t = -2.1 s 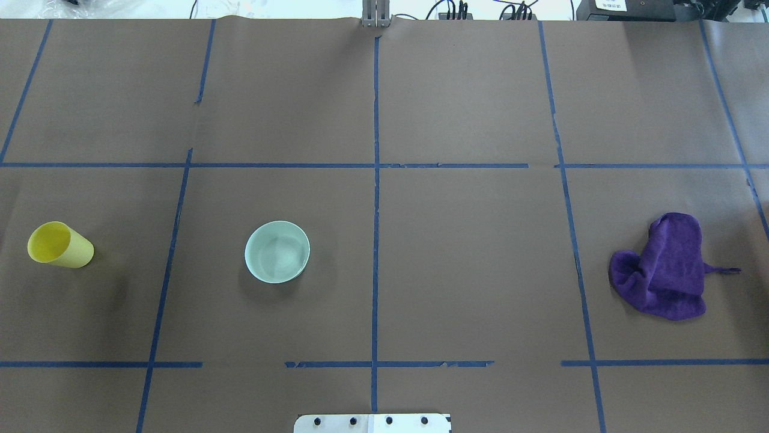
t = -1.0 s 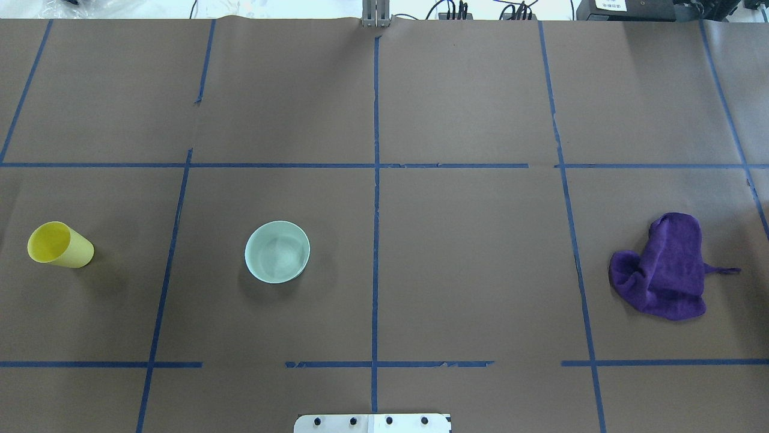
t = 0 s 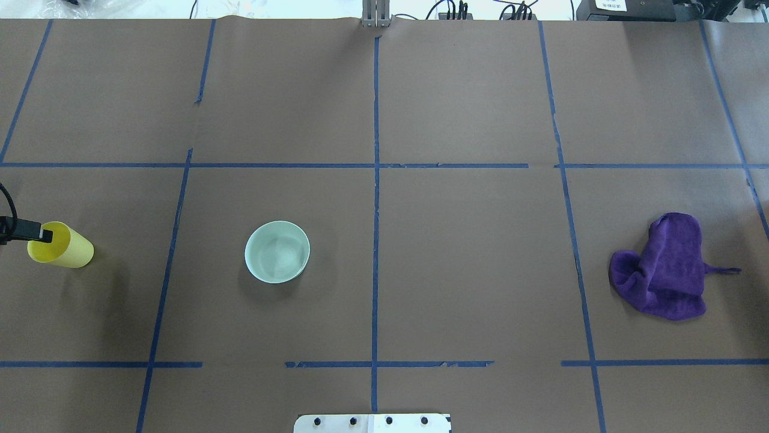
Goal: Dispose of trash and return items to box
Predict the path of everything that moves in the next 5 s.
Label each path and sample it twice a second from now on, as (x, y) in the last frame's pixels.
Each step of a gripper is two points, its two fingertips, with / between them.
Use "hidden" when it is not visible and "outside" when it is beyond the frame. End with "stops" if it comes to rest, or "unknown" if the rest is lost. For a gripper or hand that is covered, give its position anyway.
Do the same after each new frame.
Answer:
yellow cup: (60, 245) (60, 245) (60, 245) (64, 244) (53, 243) (24, 223) (5, 207) hidden hidden hidden hidden
robot's left gripper: (10, 239)/(51, 237) (14, 243)/(54, 242) (33, 243)/(53, 243) (49, 245)/(51, 245) (40, 248)/(41, 248) (4, 223)/(6, 223) outside outside outside outside outside
robot's right gripper: outside outside outside outside outside (758, 160)/outside (695, 197)/(739, 202) (643, 248)/(687, 249) (623, 271)/(667, 269) (639, 279)/(658, 278) (655, 276)/(658, 275)

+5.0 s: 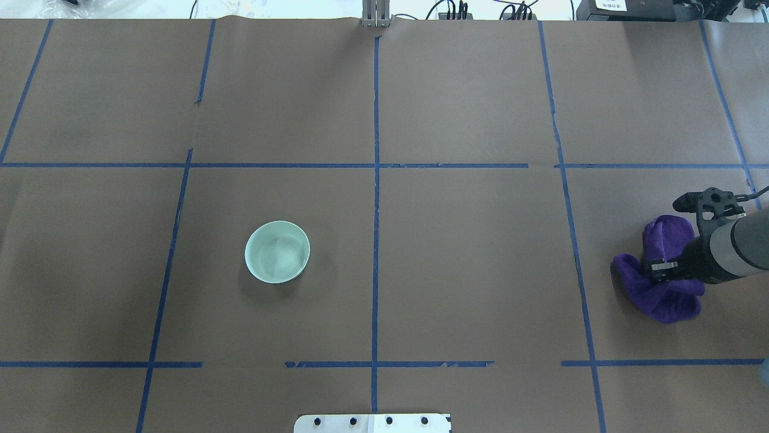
purple cloth: (662, 272) (661, 251) (678, 225) (693, 211) (709, 187) hidden hidden hidden hidden hidden hidden
robot's left gripper: outside outside outside outside outside outside outside outside outside (54, 177)/(102, 176) (97, 202)/(142, 199)
robot's right gripper: (654, 278)/(657, 277) (676, 250)/(680, 250) (697, 221)/(701, 222) (717, 205)/(720, 205) (736, 180)/(740, 181) (747, 166)/(750, 166) (759, 161)/(763, 161) outside outside outside outside

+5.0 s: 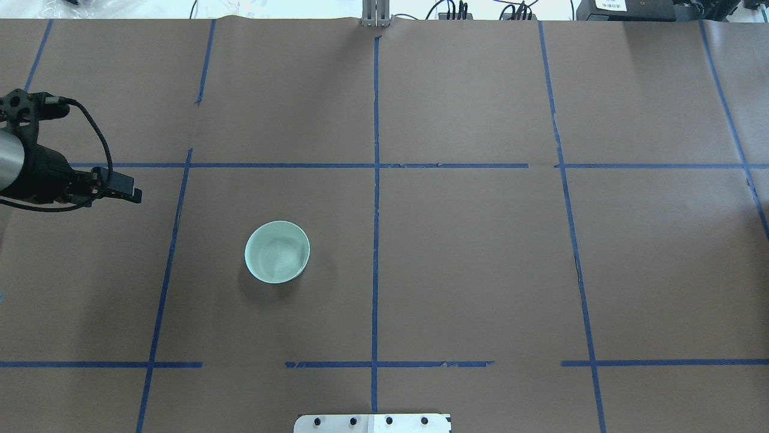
mint green bowl: (278, 251) (278, 251) (278, 251) (278, 251) (276, 249) (272, 243) (268, 237) (232, 211) (181, 176) (96, 142) (2, 117)
robot's left gripper: (93, 200)/(139, 197) (141, 231)/(186, 224) (206, 256)/(249, 246) (227, 257)/(268, 248) (234, 260)/(269, 253) (248, 259)/(256, 258) (251, 252)/(252, 252) (217, 214)/(218, 214) (176, 182)/(178, 182) (78, 149)/(79, 149) outside

